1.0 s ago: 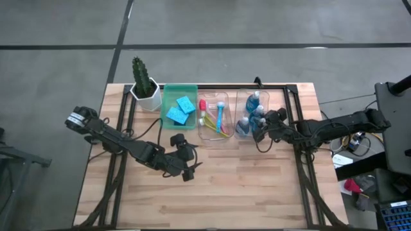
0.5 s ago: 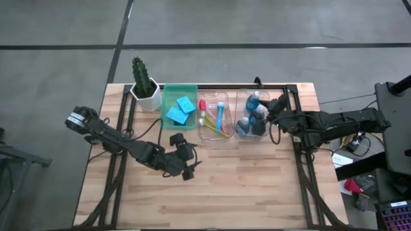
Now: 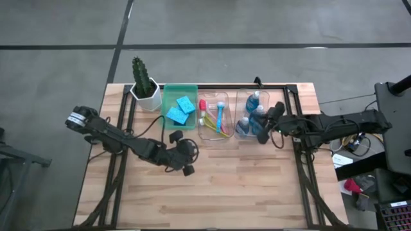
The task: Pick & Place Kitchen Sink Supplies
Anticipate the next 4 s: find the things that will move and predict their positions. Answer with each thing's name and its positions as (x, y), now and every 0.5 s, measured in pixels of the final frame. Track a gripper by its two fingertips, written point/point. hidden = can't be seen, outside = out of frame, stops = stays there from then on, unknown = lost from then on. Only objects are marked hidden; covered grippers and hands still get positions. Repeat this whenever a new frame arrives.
robot's left gripper: (196, 146)/(198, 151) (195, 148)/(195, 148) (174, 142)/(174, 142) (170, 141)/(170, 141) (165, 125)/(165, 125) stops
robot's right gripper: (253, 116)/(253, 115) (256, 128)/(256, 128) (260, 133)/(260, 132) (261, 134)/(261, 134) (261, 138)/(261, 138) stops

